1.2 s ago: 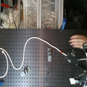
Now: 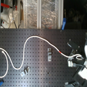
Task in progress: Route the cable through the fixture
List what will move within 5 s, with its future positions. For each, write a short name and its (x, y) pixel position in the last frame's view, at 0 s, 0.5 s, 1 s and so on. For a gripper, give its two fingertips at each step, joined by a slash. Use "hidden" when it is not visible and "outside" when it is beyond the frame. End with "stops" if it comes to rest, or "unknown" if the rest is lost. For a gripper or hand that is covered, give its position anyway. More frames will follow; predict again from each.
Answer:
white cable with red marker: (31, 55) (30, 54) (29, 54) (29, 53) stops
robot's right gripper: (80, 57)/(80, 56) (77, 57)/(78, 57) (77, 53)/(77, 53) (75, 51)/(75, 50) (70, 47)/(71, 46) (66, 48)/(67, 47) (68, 51)/(68, 51) (69, 54)/(70, 54) (69, 50)/(69, 49) (67, 49)/(67, 49) (65, 49)/(65, 49)

